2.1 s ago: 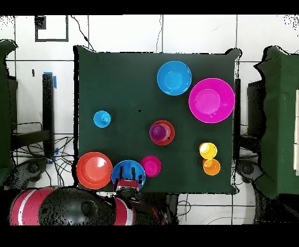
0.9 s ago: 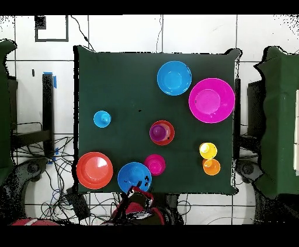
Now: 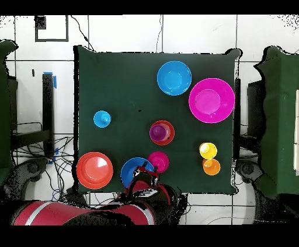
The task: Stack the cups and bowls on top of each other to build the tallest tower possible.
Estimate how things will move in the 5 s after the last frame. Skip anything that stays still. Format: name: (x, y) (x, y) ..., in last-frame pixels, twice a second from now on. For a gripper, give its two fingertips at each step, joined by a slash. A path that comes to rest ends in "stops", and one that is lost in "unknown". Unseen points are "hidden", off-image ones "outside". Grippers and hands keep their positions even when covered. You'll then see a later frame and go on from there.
blue bowl: (137, 174) (138, 172) (137, 165) (137, 165) (137, 167) (134, 174) (134, 172) (135, 163) (134, 163) (128, 167) (130, 165)
gripper: (148, 162)/(155, 166) (148, 162)/(156, 165) (154, 164)/(155, 164) (154, 163)/(155, 164) (153, 164)/(155, 165) (144, 164)/(151, 168) (144, 164)/(151, 169) (150, 168)/(150, 168) (150, 168)/(150, 168) (144, 164)/(151, 168) (144, 164)/(151, 168)

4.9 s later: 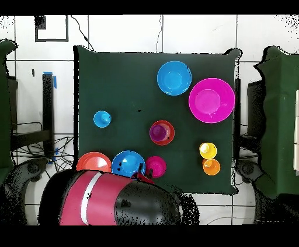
blue bowl: (128, 167) (135, 160) (134, 161) (128, 165) (116, 175) (107, 187) (107, 187) (116, 175) (124, 155) (134, 138) (138, 130)
pink cup: (156, 167) (155, 167) (154, 167) (148, 172) (140, 178) (140, 178) (140, 178) (140, 178) hidden (140, 178) (140, 178)
large orange-red bowl: (94, 171) (95, 171) (94, 171) (91, 172) (84, 174) (79, 176) stops
gripper: (144, 164)/(151, 168) (149, 168)/(149, 168) (149, 168)/(149, 168) (141, 171)/(141, 171) (124, 193)/(124, 193) (120, 196)/(120, 196) (121, 196)/(121, 196) (132, 184)/(132, 184) (139, 164)/(139, 164) (152, 145)/(152, 145) (153, 138)/(153, 138)

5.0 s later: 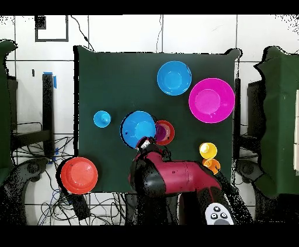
blue bowl: (138, 130) (129, 125) (129, 125) (130, 127) (135, 129) (152, 126) (166, 122) (166, 122) (155, 125) (149, 129) (152, 128)
gripper: (153, 138)/(153, 138) (146, 137)/(146, 137) (145, 136)/(145, 136) (146, 139)/(146, 139) (152, 140)/(152, 140) (167, 135)/(167, 135) (182, 133)/(182, 133) (182, 133)/(182, 133) (172, 136)/(172, 136) (163, 139)/(163, 139) (167, 140)/(167, 140)

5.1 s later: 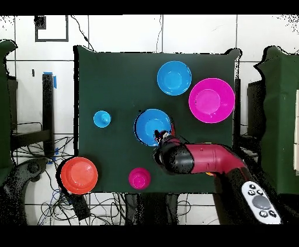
blue bowl: (153, 128) (161, 110) (159, 117) (157, 130) (157, 138) (153, 148) (149, 151) (149, 151) (152, 147) (155, 139) (159, 126)
purple cup: hidden (157, 133) (157, 133) hidden hidden (157, 130) (158, 128) (158, 128) (161, 125) (164, 121) hidden
gripper: (169, 136)/(169, 136) (176, 121)/(176, 121) (174, 130)/(174, 130) (171, 144)/(171, 144) (170, 151)/(170, 151) (167, 157)/(167, 157) (163, 162)/(163, 162) (163, 162)/(163, 162) (163, 161)/(163, 161) (165, 153)/(165, 153) (166, 143)/(166, 143)

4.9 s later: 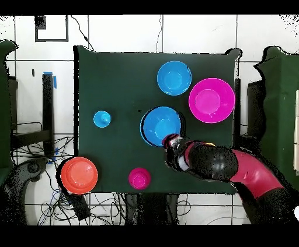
blue bowl: (161, 126) (153, 124) (151, 126) (155, 129) (159, 123) (162, 124) (159, 140) (159, 152) (155, 155) (154, 155) (154, 152)
purple cup: hidden hidden hidden hidden hidden hidden hidden (167, 133) (169, 129) stops
gripper: (166, 144)/(166, 144) (160, 142)/(160, 142) (157, 143)/(157, 143) (168, 143)/(168, 143) (171, 136)/(171, 136) (171, 138)/(171, 138) (170, 158)/(170, 158) (170, 168)/(170, 168) (164, 168)/(164, 168) (163, 168)/(163, 168) (164, 165)/(164, 165)

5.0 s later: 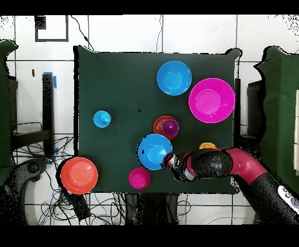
blue bowl: (154, 152) (167, 139) (167, 130) (157, 123) (147, 120) (147, 121) (154, 123) (155, 121) (158, 117) (161, 114) (161, 112)
gripper: (164, 166)/(164, 166) (179, 154)/(179, 154) (179, 146)/(179, 146) (168, 139)/(168, 139) (158, 135)/(158, 135) (159, 137)/(159, 137) (166, 139)/(166, 139) (167, 137)/(167, 137) (170, 132)/(170, 132) (173, 130)/(173, 130) (173, 127)/(173, 127)

